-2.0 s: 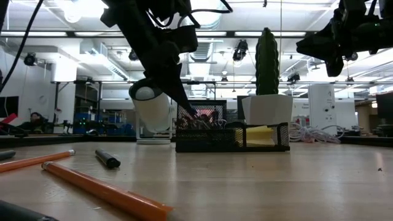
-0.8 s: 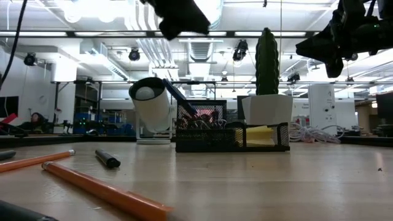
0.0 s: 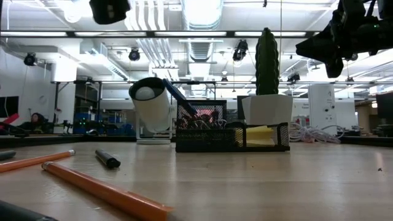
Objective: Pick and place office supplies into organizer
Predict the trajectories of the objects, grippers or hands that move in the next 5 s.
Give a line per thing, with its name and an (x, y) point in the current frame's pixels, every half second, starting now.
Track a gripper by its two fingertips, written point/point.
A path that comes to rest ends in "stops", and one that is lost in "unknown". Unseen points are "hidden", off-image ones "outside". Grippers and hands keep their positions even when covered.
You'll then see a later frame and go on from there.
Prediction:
robot's left gripper: (126, 8)/outside (68, 26)/(63, 15) (26, 52)/(6, 42) (21, 77)/outside (29, 82)/outside (26, 116)/outside (20, 141)/outside (17, 158)/outside (13, 158)/outside (9, 159)/outside (2, 160)/outside

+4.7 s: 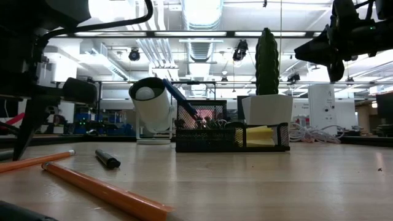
dark grey pen: (4, 156) (2, 158) (2, 153) (5, 122) (45, 89) (117, 55) (187, 30) (211, 35) (222, 46) (225, 59) (220, 71)
orange pencil with white eraser: (33, 161) (38, 161) (41, 161) stops
robot's left gripper: (10, 160)/outside outside outside outside (43, 78)/(42, 78) (131, 49)/(130, 48) (188, 25)/(188, 25) (209, 38)/(210, 37) (219, 46)/(220, 46) (222, 60)/(222, 60) (218, 72)/(218, 72)

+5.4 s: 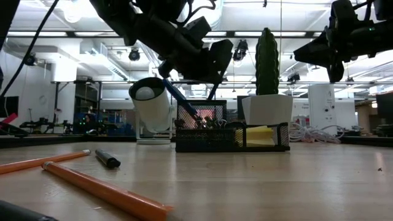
dark grey pen: (218, 81) (216, 85) (214, 91) (218, 99) (219, 103) stops
robot's left gripper: (216, 79)/(217, 79) (213, 86)/(213, 86) (211, 88)/(212, 88) (209, 88)/(215, 88) (211, 81)/(217, 81) (230, 56)/(235, 53) (225, 69)/(235, 63) (227, 75)/(237, 70) (225, 77)/(235, 72) (228, 85)/(238, 81) (228, 88)/(238, 84)

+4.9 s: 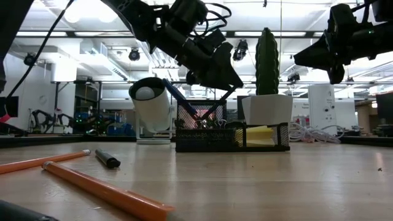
dark grey pen: (219, 103) (219, 103) (220, 101) (226, 92) (232, 78) (225, 81) (217, 92) (216, 100) (216, 106) (216, 113) (216, 113)
robot's left gripper: (228, 87)/(238, 83) (230, 87)/(236, 85) (232, 86)/(233, 85) (235, 78)/(236, 78) (241, 59)/(241, 59) (230, 57)/(230, 56) (225, 69)/(225, 69) (221, 81)/(221, 81) (218, 90)/(219, 90) (218, 88)/(222, 86) (218, 42)/(222, 36)

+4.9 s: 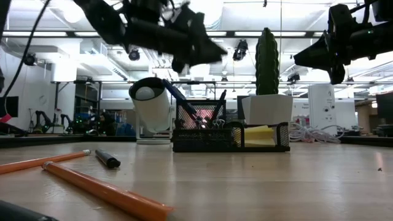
robot's left gripper: (219, 58)/(224, 52) outside outside outside (127, 31)/(113, 21) (113, 98)/(94, 95) (111, 131)/(88, 132) (121, 136)/(99, 139) (117, 154)/(94, 157) (114, 157)/(96, 158) (106, 157)/(104, 158)
robot's right gripper: (292, 60)/(293, 63) (293, 62)/(293, 65) (293, 62)/(293, 65) (293, 62)/(293, 65) (293, 62)/(293, 65) (293, 62)/(293, 65) (293, 64)/(294, 66) (294, 68)/(294, 70) stops

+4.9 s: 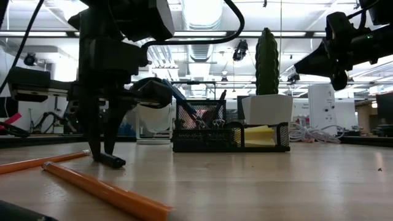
black pen: (109, 159) (120, 142) (131, 125) (164, 91) (213, 45) (228, 36) (216, 46) (217, 60) (219, 74) (217, 84) (215, 89)
robot's left gripper: (105, 157)/(104, 158) (110, 157)/(109, 157) (118, 133)/(116, 134) (146, 101)/(145, 101) (206, 51)/(206, 50) (223, 38)/(223, 38) (212, 49)/(213, 49) (211, 55)/(211, 54) (217, 74)/(218, 74) (216, 82)/(216, 81) (214, 86)/(214, 86)

